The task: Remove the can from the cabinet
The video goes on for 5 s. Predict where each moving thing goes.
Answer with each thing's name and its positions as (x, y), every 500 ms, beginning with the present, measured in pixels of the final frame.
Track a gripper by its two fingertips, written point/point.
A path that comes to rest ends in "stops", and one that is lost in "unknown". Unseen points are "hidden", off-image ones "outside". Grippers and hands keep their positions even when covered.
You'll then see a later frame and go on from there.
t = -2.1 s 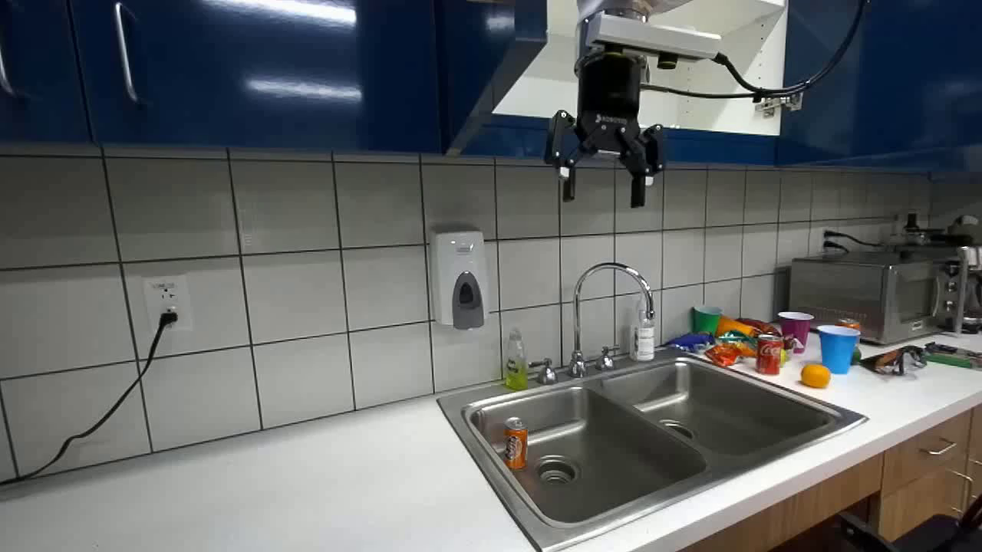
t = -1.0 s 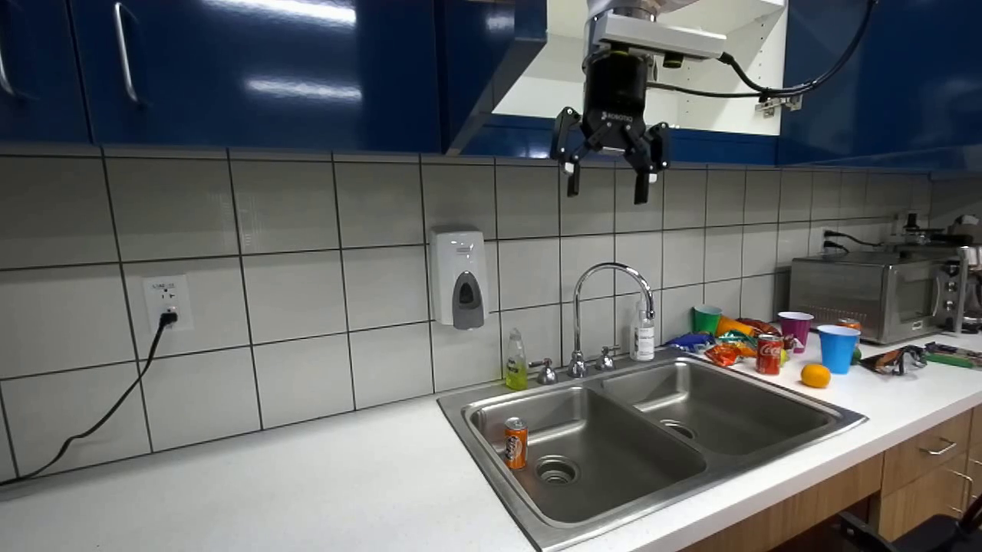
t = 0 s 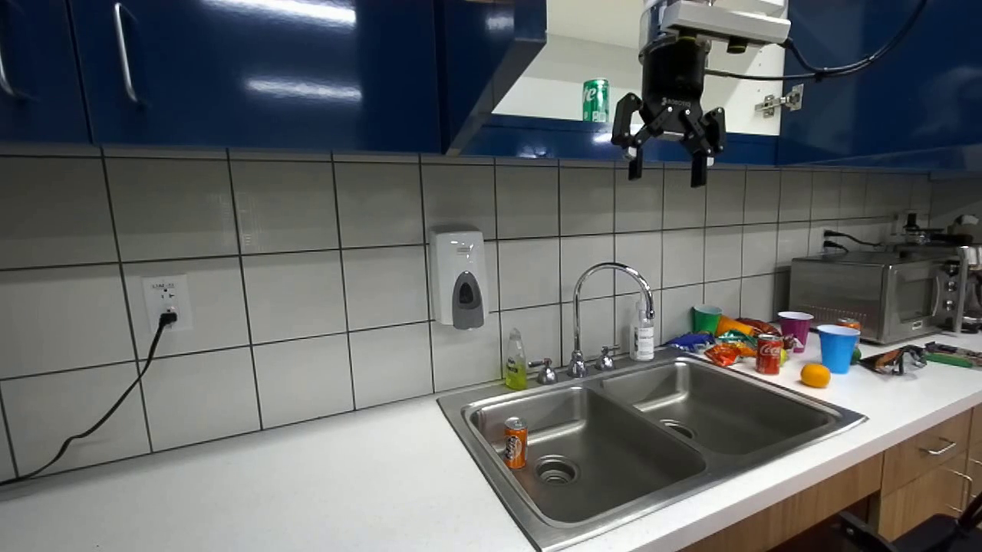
gripper: (695, 187)/(639, 180) (714, 175)/(659, 172) (720, 161)/(670, 158) (714, 145)/(664, 142) (701, 127)/(653, 125) (684, 107)/(639, 106) (671, 98)/(627, 96) (667, 92)/(623, 90) stops

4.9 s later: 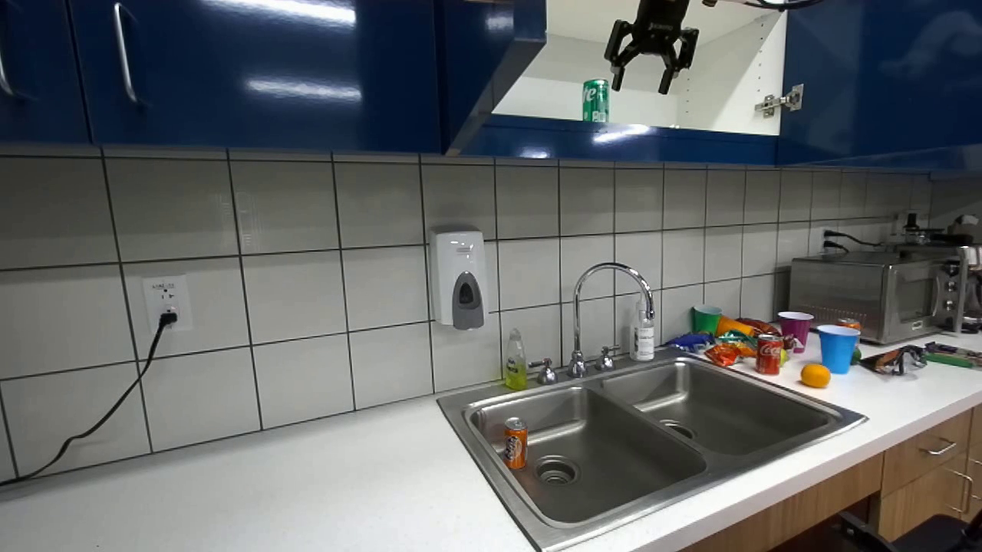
gripper: (661, 93)/(618, 91) (661, 92)/(619, 90) (657, 98)/(617, 98) (640, 100)/(603, 101) (631, 101)/(595, 102) (621, 102)/(586, 103) (619, 102)/(584, 104) (616, 104)/(582, 106) (614, 104)/(580, 106) (606, 109)/(583, 110) (606, 109)/(583, 110)

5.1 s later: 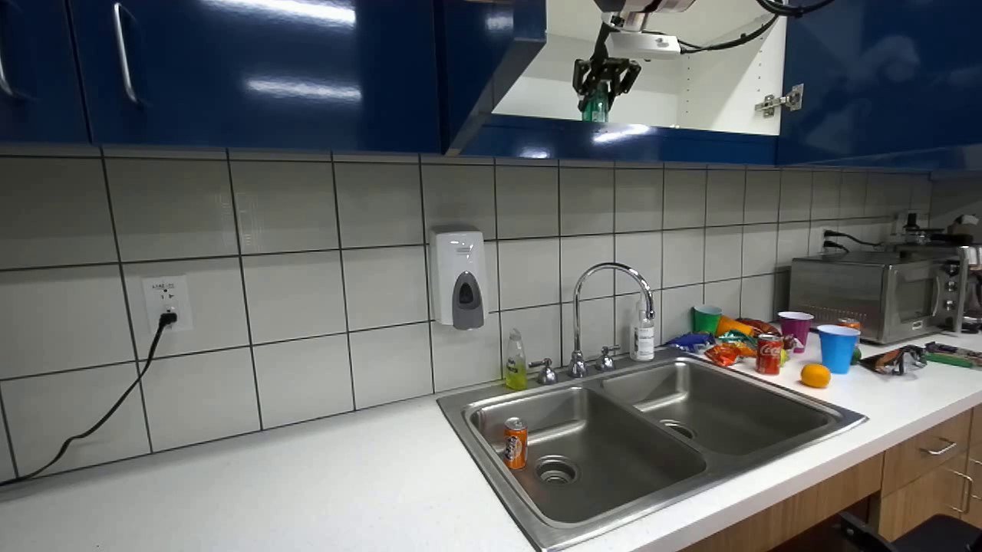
green soda can: (595, 103) (596, 92) (598, 84) (602, 74) (611, 62) (621, 54) (626, 55) (629, 70) (630, 95) (630, 120) (631, 148)
gripper: (606, 109)/(583, 110) (607, 96)/(584, 97) (607, 83)/(584, 84) (610, 78)/(587, 78) (621, 64)/(597, 64) (634, 57)/(608, 57) (637, 57)/(610, 56) (643, 72)/(615, 71) (654, 92)/(626, 90) (645, 121)/(618, 120) (639, 153)/(612, 154)

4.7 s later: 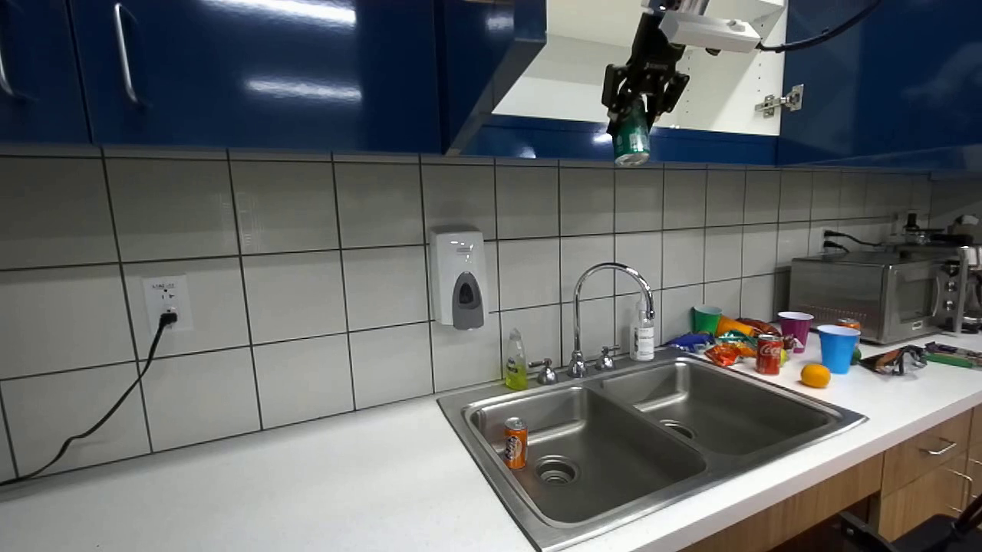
green soda can: (631, 132) (631, 161) (631, 191) (628, 219) (618, 244) (609, 270) (601, 297) (595, 324) (591, 343) (589, 353) (589, 353)
gripper: (640, 135)/(613, 136) (638, 165)/(611, 166) (639, 191)/(612, 193) (639, 220)/(613, 222) (628, 243)/(603, 246) (616, 267)/(593, 272) (609, 296)/(587, 301) (603, 320)/(581, 326) (598, 338)/(577, 345) (595, 348)/(574, 355) (595, 348)/(574, 355)

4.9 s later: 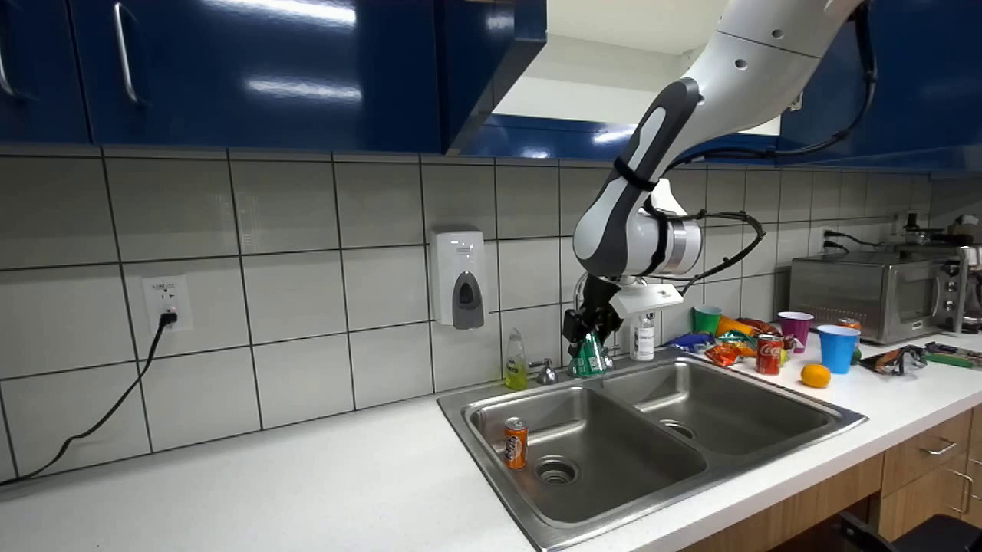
green soda can: (589, 353) (589, 353) (589, 353) (589, 356) (591, 371) (592, 386) (596, 405) (604, 429) (604, 441) (596, 444) (589, 446)
gripper: (595, 348)/(574, 355) (595, 348)/(574, 355) (595, 348)/(574, 355) (595, 348)/(574, 355) (596, 355)/(576, 362) (598, 374)/(578, 383) (593, 395)/(572, 405) (602, 420)/(583, 431) (613, 431)/(595, 443) (602, 427)/(585, 439) (594, 436)/(577, 447)

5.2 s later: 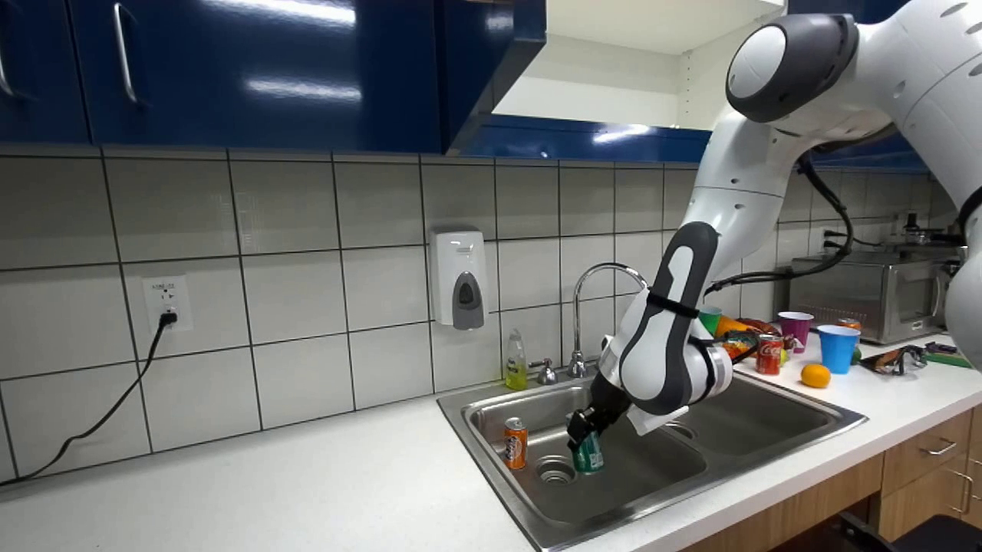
green soda can: (586, 451) (575, 457) (566, 460) (563, 462) (561, 470) (559, 476) stops
gripper: (590, 438)/(573, 448) (577, 447)/(560, 458) (570, 447)/(553, 459) (566, 448)/(550, 459) (566, 457)/(549, 468) (562, 465)/(546, 477) (560, 468)/(544, 480) stops

